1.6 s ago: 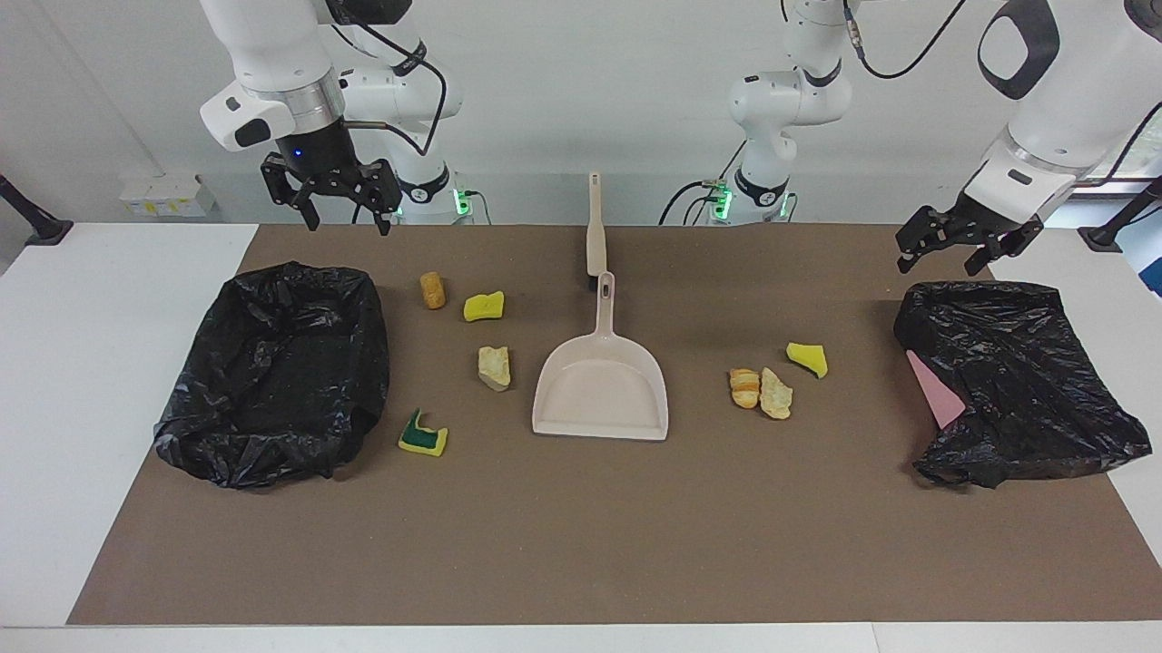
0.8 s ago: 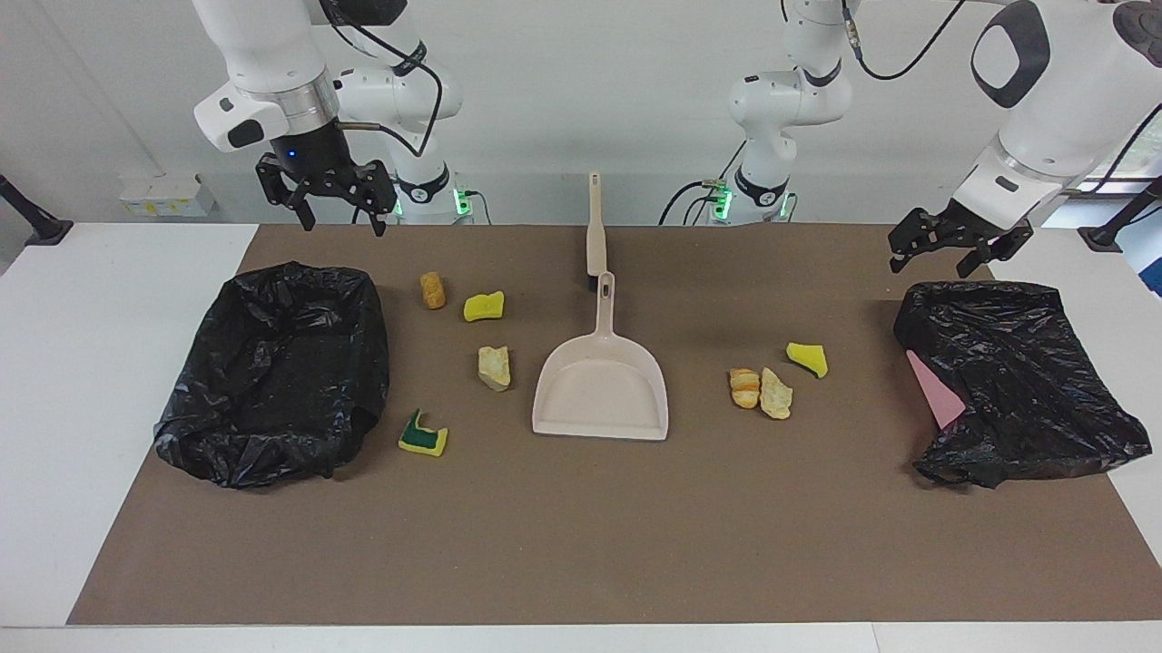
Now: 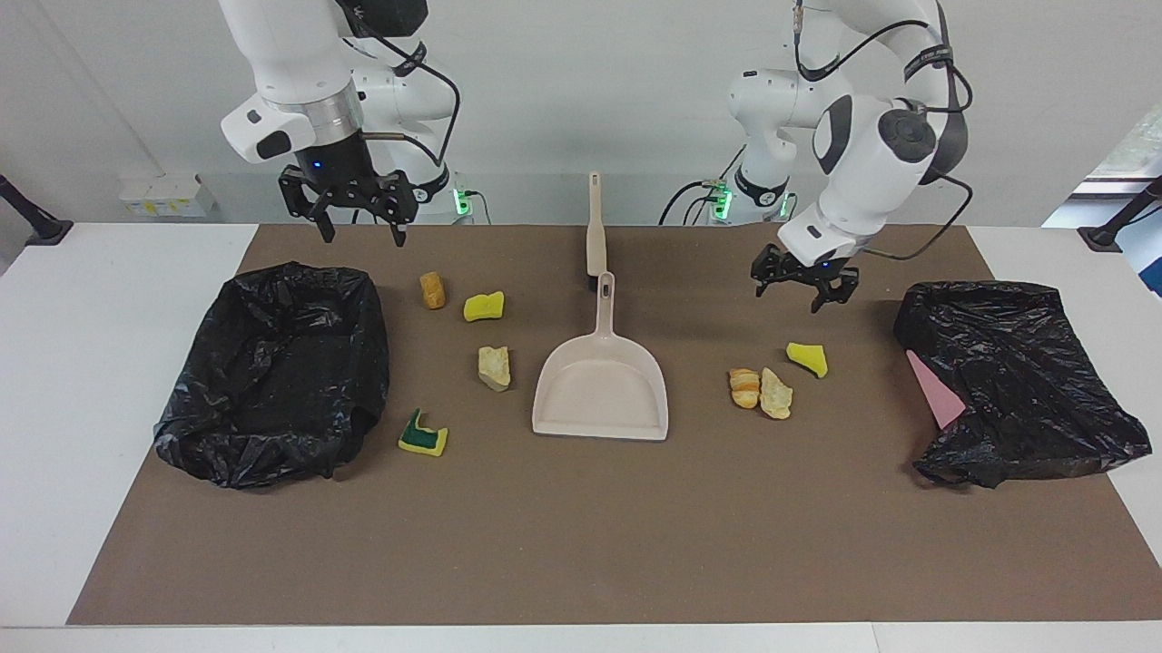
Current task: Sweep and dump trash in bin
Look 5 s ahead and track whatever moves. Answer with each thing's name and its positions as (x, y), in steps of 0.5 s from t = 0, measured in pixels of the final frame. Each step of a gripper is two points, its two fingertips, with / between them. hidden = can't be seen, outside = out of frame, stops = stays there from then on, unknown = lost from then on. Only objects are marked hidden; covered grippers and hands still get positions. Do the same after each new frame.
beige hand brush: (596, 234) (596, 234) (596, 234) hidden hidden hidden hidden hidden (643, 265) (668, 274) (728, 299)
robot's left gripper: (765, 294)/(816, 309) (679, 288)/(722, 305) (621, 248)/(662, 262) (593, 220)/(632, 233) (579, 201)/(615, 215) (576, 208)/(613, 221) (579, 210)/(610, 220) (597, 219)/(607, 222) (625, 234)/(636, 235) (663, 245)/(675, 246) (710, 269)/(722, 268)
robot's right gripper: (330, 236)/(395, 241) (449, 299)/(509, 303) (537, 316)/(592, 320) (578, 318)/(628, 323) (579, 311)/(625, 316) (578, 305)/(614, 308) (592, 304)/(623, 305) (600, 304)/(616, 305) (597, 306)/(613, 305) (542, 320)/(557, 313) (512, 337)/(520, 324)

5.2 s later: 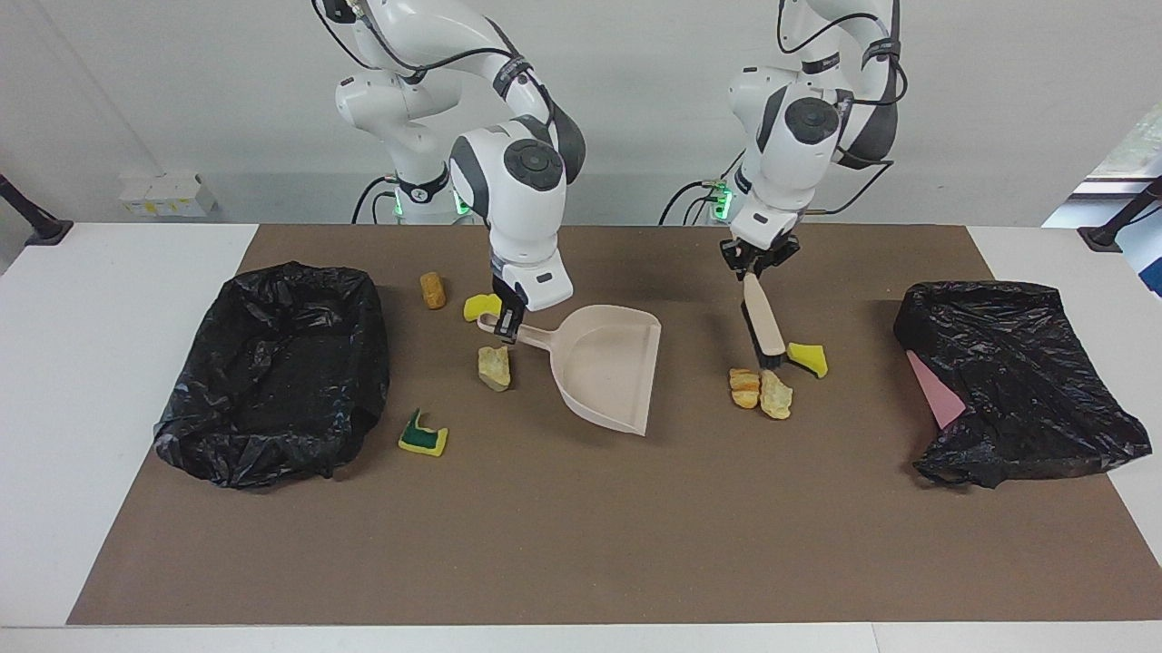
beige dustpan: (597, 363) (624, 361) (635, 357) stops
beige hand brush: (761, 312) (841, 323) (857, 346) (821, 367) (761, 367) (703, 347) (683, 329) (748, 312) (782, 302) (742, 310) (691, 317)
orange striped croissant piece: (744, 386) (744, 386) (744, 386) (744, 386) (705, 381) (651, 370) (616, 363) stops
long croissant piece: (775, 394) (775, 394) (775, 394) (775, 394) (734, 388) (676, 382) (642, 379) stops
yellow sponge wedge: (808, 357) (808, 357) (808, 357) (787, 359) (742, 346) (734, 339) (730, 336) (730, 336) (729, 336) (720, 336) (651, 333)
robot's left gripper: (742, 280)/(754, 279) (811, 298)/(823, 295) (832, 321)/(844, 318) (798, 344)/(810, 343) (747, 338)/(759, 339) (675, 312)/(687, 315) (670, 297)/(682, 299) (747, 274)/(759, 272) (762, 278)/(772, 274) (718, 287)/(728, 284) (659, 294)/(670, 292)
robot's right gripper: (508, 342)/(514, 328) (536, 356)/(537, 342) (553, 356)/(552, 342) stops

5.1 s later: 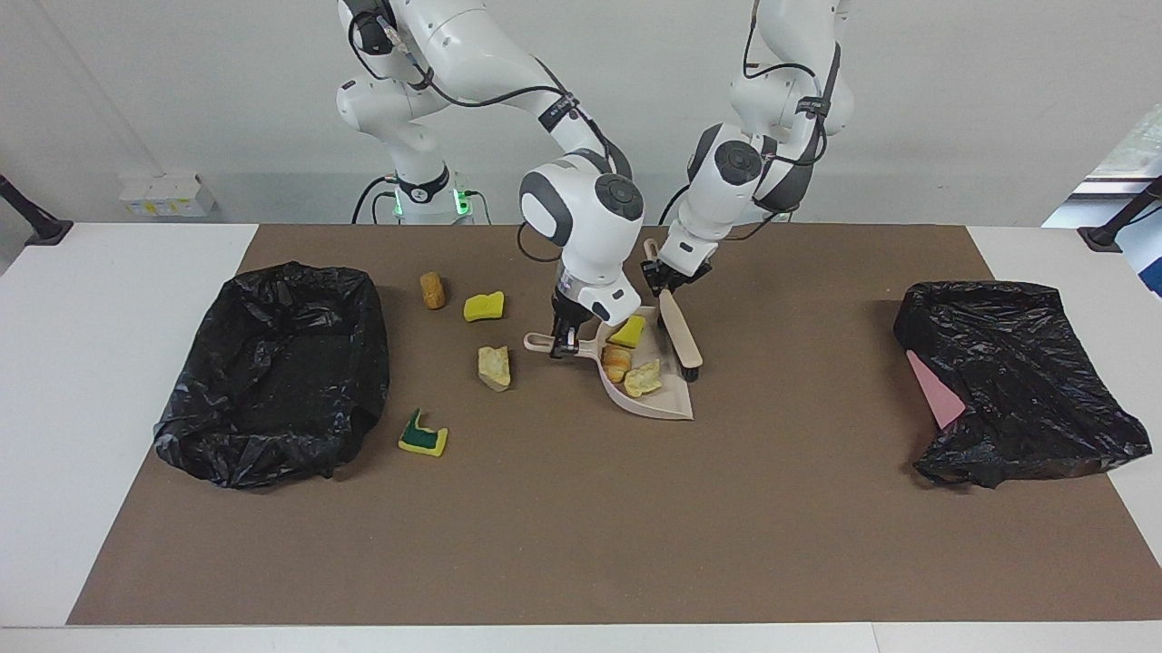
beige dustpan: (637, 359) (632, 363) (573, 350) (492, 341) (406, 326) (348, 310) (315, 309) (299, 301) (287, 288) stops
beige hand brush: (675, 319) (700, 332) (675, 313) (638, 278) (630, 268) stops
orange striped croissant piece: (616, 365) (610, 366) (551, 353) (473, 338) (394, 318) (335, 301) (292, 310) (274, 305) (269, 334) (275, 347) (328, 381)
long croissant piece: (643, 379) (637, 383) (579, 369) (493, 362) (399, 350) (334, 339) (299, 352) (282, 348) (294, 382) (289, 412) (287, 412)
yellow sponge wedge: (628, 332) (621, 336) (570, 320) (503, 307) (434, 292) (374, 283) (329, 304) (306, 320) (306, 345) (329, 345) (330, 345)
robot's left gripper: (654, 296)/(665, 294) (678, 306)/(689, 305) (665, 292)/(676, 291) (615, 249)/(626, 249) (614, 245)/(632, 244) (630, 272)/(672, 266) (684, 306)/(727, 299) (761, 312)/(810, 309) (842, 296)/(898, 298) (865, 268)/(925, 271) (866, 268)/(927, 271)
robot's right gripper: (555, 357)/(555, 343) (548, 359)/(548, 345) (485, 346)/(487, 332) (395, 313)/(402, 299) (320, 287)/(333, 273) (266, 236)/(279, 222) (228, 237)/(241, 223) (217, 226)/(231, 213) (200, 207)/(218, 195) stops

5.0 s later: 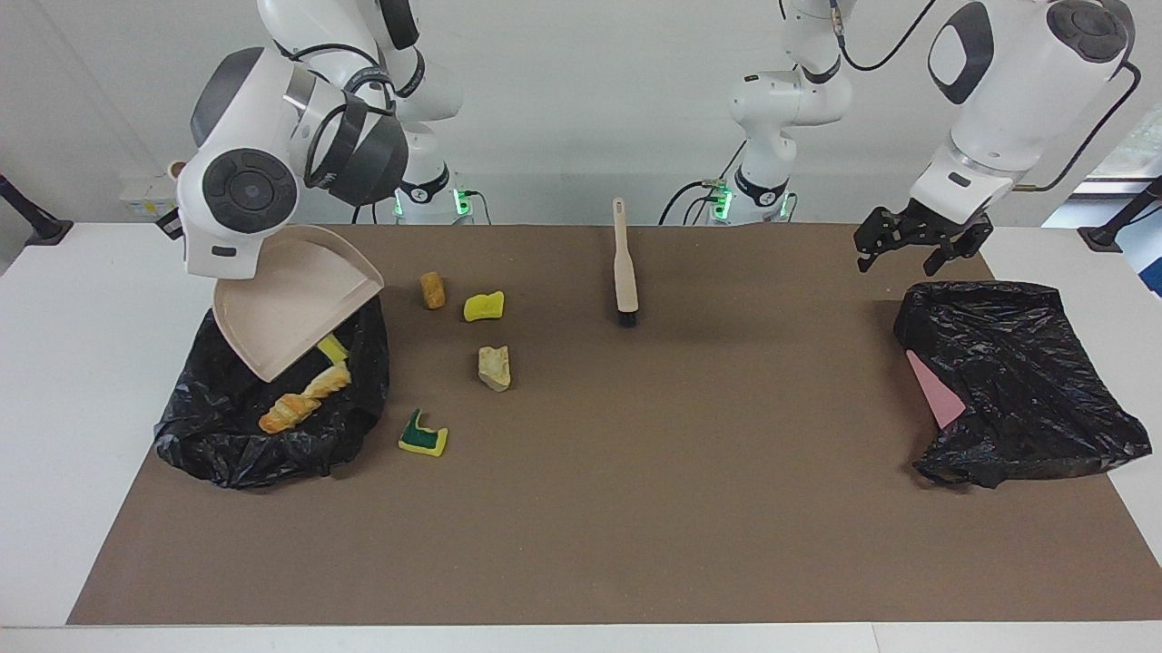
beige dustpan: (285, 290) (278, 288) (331, 306) (400, 378) (508, 413) (612, 446) (654, 451) stops
robot's left gripper: (866, 268)/(927, 271) (876, 262)/(939, 265) (887, 263)/(950, 266) (886, 264)/(949, 267) (885, 264)/(949, 267) (885, 264)/(948, 268) (883, 264)/(946, 267) (880, 264)/(943, 268) (881, 263)/(944, 268) (846, 288)/(909, 298) (775, 322)/(836, 334)
robot's right gripper: (197, 205)/(217, 193) (185, 196)/(205, 184) (255, 197)/(277, 189) (360, 266)/(383, 263) (512, 338)/(532, 337) (609, 356)/(627, 357) (643, 365)/(659, 365) (640, 363)/(657, 364) (633, 360)/(663, 361) (614, 290)/(667, 290) (602, 218)/(649, 218)

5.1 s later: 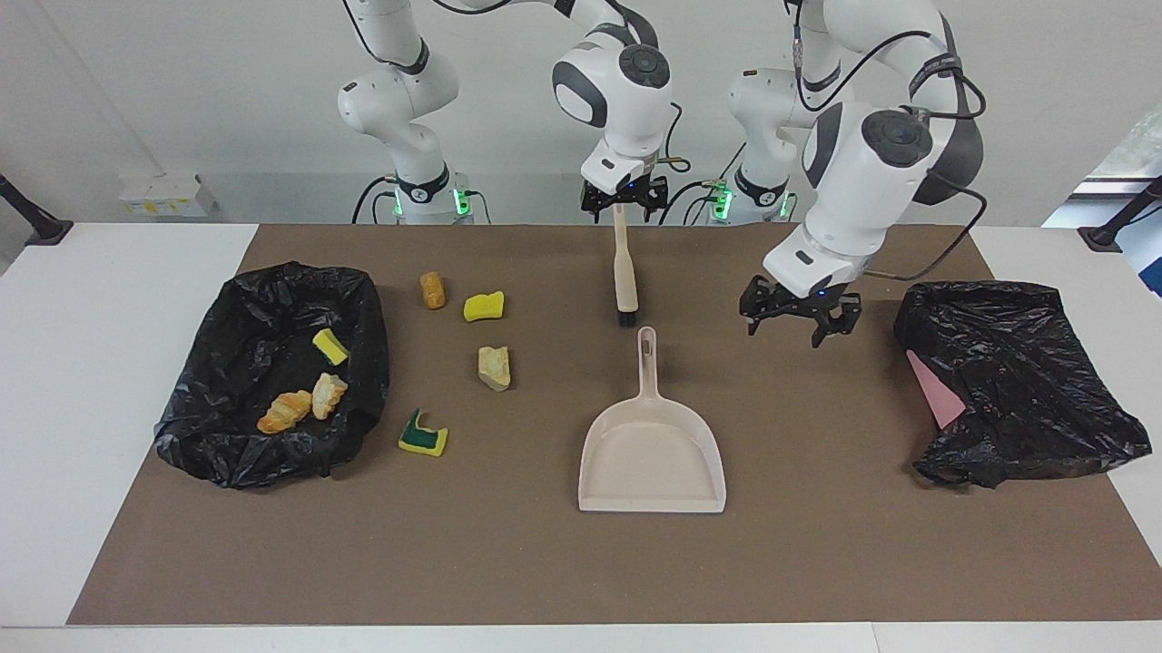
beige dustpan: (652, 450) (652, 450) (652, 450) (654, 452) (675, 463) (717, 475) (717, 456) (702, 424) (669, 383) (631, 357) (610, 354)
beige hand brush: (625, 268) (625, 268) (625, 268) (623, 268) (604, 260) (537, 244) (474, 237) (444, 234) (444, 243) (463, 267) (496, 301)
small brown bread roll: (432, 290) (432, 290) (432, 290) (432, 290) (432, 290) (432, 290) (432, 290) (432, 290) (434, 292) (447, 308) (478, 345)
yellow sponge block: (483, 307) (483, 307) (483, 307) (483, 307) (483, 307) (483, 307) (483, 307) (483, 307) (483, 307) (488, 307) (510, 323)
robot's left gripper: (751, 334)/(810, 344) (661, 355)/(715, 362) (629, 359)/(679, 366) (635, 376)/(665, 380) (671, 395)/(689, 397) (718, 396)/(737, 400) (749, 380)/(766, 388) (753, 371)/(766, 383) (734, 343)/(740, 358) (685, 330)/(689, 344) (672, 329)/(676, 343)
robot's right gripper: (598, 221)/(644, 220) (602, 223)/(643, 224) (608, 227)/(637, 229) (615, 229)/(627, 230) (610, 220)/(622, 222) (553, 199)/(564, 205) (506, 201)/(515, 210) (477, 196)/(484, 205) (480, 209)/(487, 218) (493, 231)/(501, 239) (530, 267)/(538, 275)

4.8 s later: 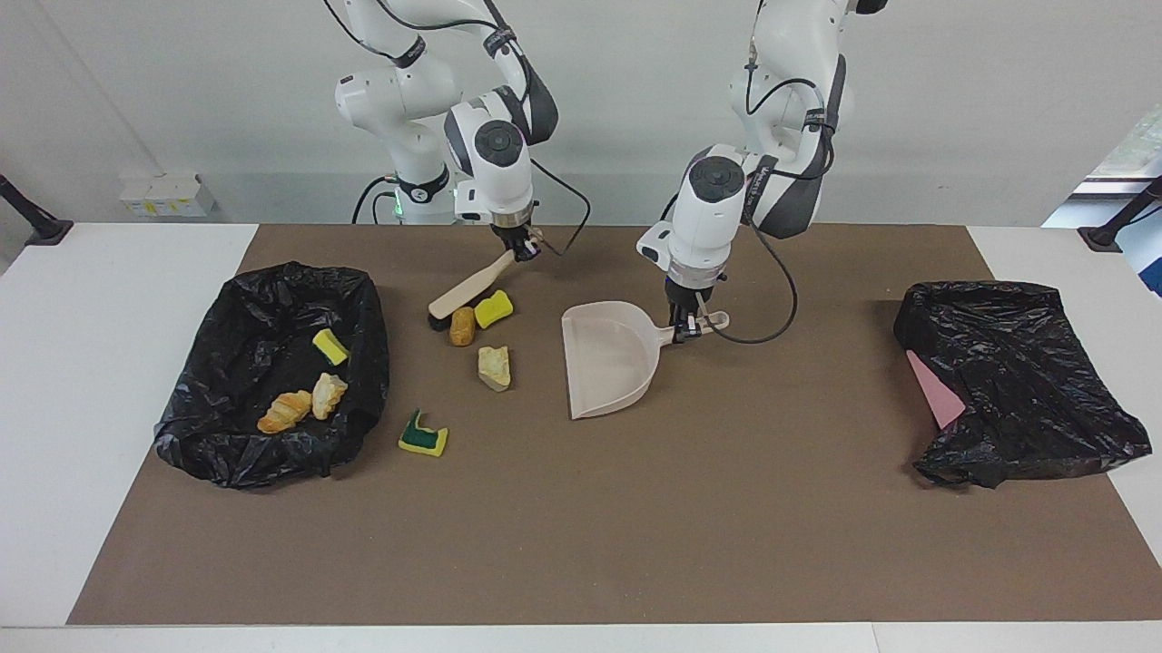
beige dustpan: (612, 354) (608, 354) (608, 354) (627, 369) (630, 376) (626, 373) (620, 370) (617, 368) (616, 366) (616, 367) (636, 375)
beige hand brush: (479, 283) (519, 326) (565, 311) (570, 308) (500, 356) (415, 398) (393, 415) (438, 405) (517, 375) (576, 346) (570, 328)
small brown bread roll: (461, 326) (501, 369) (533, 377) (534, 377) (534, 377) (534, 377) (534, 377) (534, 377) (561, 357) (592, 338) (617, 341)
yellow sponge block: (494, 308) (531, 342) (574, 346) (598, 357) (602, 365) (599, 364) (595, 361) (591, 359) (608, 353) (629, 351) (652, 364)
pale bread chunk: (494, 366) (526, 397) (542, 411) (543, 412) (543, 412) (543, 412) (543, 412) (543, 412) (580, 401) (621, 390) (646, 396)
green and yellow sponge: (423, 435) (423, 435) (423, 435) (423, 435) (423, 435) (423, 435) (423, 435) (467, 426) (545, 392) (603, 364) (620, 374)
robot's right gripper: (511, 250)/(519, 258) (552, 289)/(560, 296) (585, 274)/(596, 279) (572, 260)/(584, 263) (501, 296)/(514, 299) (413, 339)/(427, 342) (390, 350)/(405, 353) (419, 346)/(433, 347) (506, 321)/(519, 319) (558, 292)/(570, 289) (548, 274)/(562, 272)

